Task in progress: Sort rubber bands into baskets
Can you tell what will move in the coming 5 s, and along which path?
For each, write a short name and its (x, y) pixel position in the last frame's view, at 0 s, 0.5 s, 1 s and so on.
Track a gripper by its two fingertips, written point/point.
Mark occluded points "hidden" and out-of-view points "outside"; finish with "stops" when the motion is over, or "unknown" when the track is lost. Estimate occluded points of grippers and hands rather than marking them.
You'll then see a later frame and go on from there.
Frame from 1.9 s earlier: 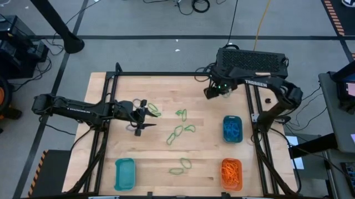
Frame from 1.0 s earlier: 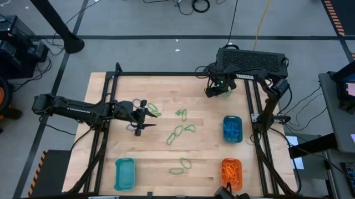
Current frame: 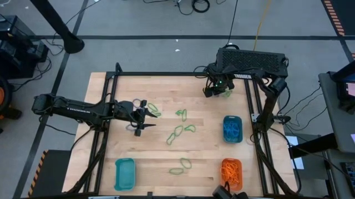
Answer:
robot's left gripper: (157, 117)/(156, 125) (157, 117)/(156, 125) (157, 118)/(156, 125) (157, 120)/(156, 127) (157, 120)/(155, 127) (156, 121)/(155, 129) (149, 124)/(150, 130) (133, 123)/(137, 127) (136, 125)/(139, 130) (137, 127)/(139, 131) (148, 129)/(148, 129)
robot's right gripper: (215, 96)/(216, 95) (217, 98)/(217, 98) (222, 112)/(222, 112) (229, 123)/(229, 123) (239, 124)/(239, 124) (234, 127)/(237, 124) (198, 125)/(200, 121) (175, 129)/(174, 124) (174, 122)/(174, 117) stops

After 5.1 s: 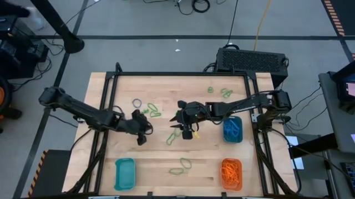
blue rubber band: hidden hidden (155, 127) (157, 124) (155, 122) hidden hidden hidden hidden (232, 133) (232, 133)
robot's left gripper: (152, 128)/(152, 128) (158, 123)/(158, 123) (159, 124)/(159, 124) (159, 122)/(159, 123) (158, 119)/(158, 125) (152, 118)/(153, 126) (145, 109)/(148, 117) (142, 106)/(146, 114) (137, 102)/(142, 108) stops
robot's right gripper: (171, 126)/(170, 121) (160, 131)/(159, 125) (157, 131)/(155, 121) (156, 123)/(155, 119) (157, 122)/(157, 122) (181, 122)/(181, 122) (219, 129)/(219, 129) (235, 128)/(235, 127) (234, 128)/(237, 124) (230, 129)/(234, 122) (227, 128)/(231, 122)

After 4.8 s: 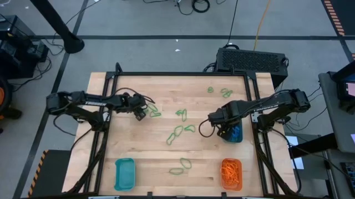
blue rubber band: hidden hidden hidden (153, 120) (154, 130) (154, 131) (156, 133) (156, 133) (159, 134) (178, 131) hidden
robot's left gripper: (135, 103)/(140, 109) (139, 107)/(140, 108) (142, 108)/(142, 108) (153, 125)/(153, 125) (152, 134)/(152, 134) (155, 134)/(155, 134) (154, 135)/(154, 135) (155, 135)/(155, 135) (156, 134)/(156, 134) (153, 128)/(153, 133) (147, 114)/(148, 119)
robot's right gripper: (229, 129)/(232, 122) (222, 127)/(225, 121) (199, 127)/(201, 119) (168, 134)/(167, 125) (158, 132)/(157, 124) (157, 131)/(156, 127) (159, 134)/(159, 131) (158, 137)/(156, 129) (157, 133)/(156, 132) (176, 130)/(176, 130) (222, 134)/(222, 134)

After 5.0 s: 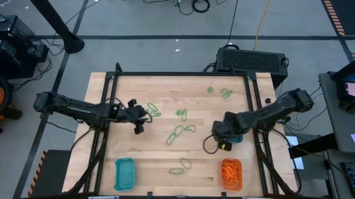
green rubber band: (179, 130) (179, 130) (179, 130) (179, 130) (179, 130) (179, 130) (176, 129) (168, 135) (160, 141) (154, 146) hidden
robot's left gripper: (147, 114)/(148, 119) (152, 116)/(153, 120) (164, 126)/(163, 133) (174, 131)/(172, 138) (178, 128)/(175, 135) (176, 131)/(175, 133) (176, 134)/(176, 134) (174, 142)/(174, 142) (175, 140)/(175, 140) (151, 154)/(151, 154) (127, 172)/(127, 172)
robot's right gripper: (222, 134)/(222, 134) (235, 131)/(235, 130) (237, 134)/(240, 129) (232, 135)/(236, 129) (226, 135)/(229, 129) (223, 134)/(226, 128) (195, 136)/(196, 128) (177, 141)/(176, 133) (176, 142)/(175, 134) (178, 141)/(178, 133) (178, 141)/(178, 133)

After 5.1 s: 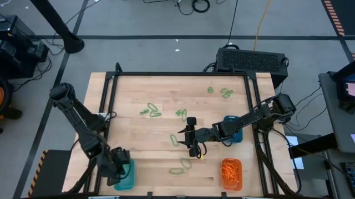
robot's left gripper: (125, 174)/(125, 174) (123, 174)/(123, 177) (135, 154)/(135, 158) (145, 116)/(146, 120) (148, 111)/(149, 114) (146, 110)/(147, 113) (145, 111)/(145, 111) (145, 121)/(145, 121) (132, 152)/(132, 152) (124, 174)/(124, 174) (126, 170)/(126, 173)
robot's right gripper: (178, 141)/(178, 133) (178, 141)/(178, 133) (178, 141)/(178, 133) (178, 137)/(178, 130) (179, 122)/(179, 120) (177, 120)/(177, 120) stops

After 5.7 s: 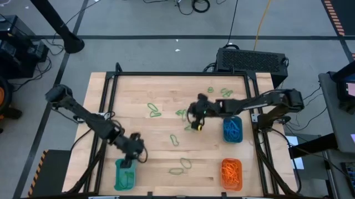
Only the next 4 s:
green rubber band: (225, 91) hidden hidden hidden hidden (195, 107) (191, 116) (185, 129) (184, 129)
robot's left gripper: (141, 156)/(139, 160) (158, 130)/(157, 134) (161, 128)/(159, 132) (160, 129)/(159, 132) (160, 130)/(159, 133) (167, 128)/(166, 132) (174, 124)/(173, 128) (181, 123)/(180, 131) (186, 123)/(185, 132)
robot's right gripper: (187, 113)/(187, 113) (215, 91)/(215, 91) (219, 91)/(223, 88) (221, 94)/(225, 91) (224, 91)/(224, 91) (205, 96)/(205, 96) (186, 122)/(186, 122) (184, 131)/(184, 131) (184, 131)/(184, 131)

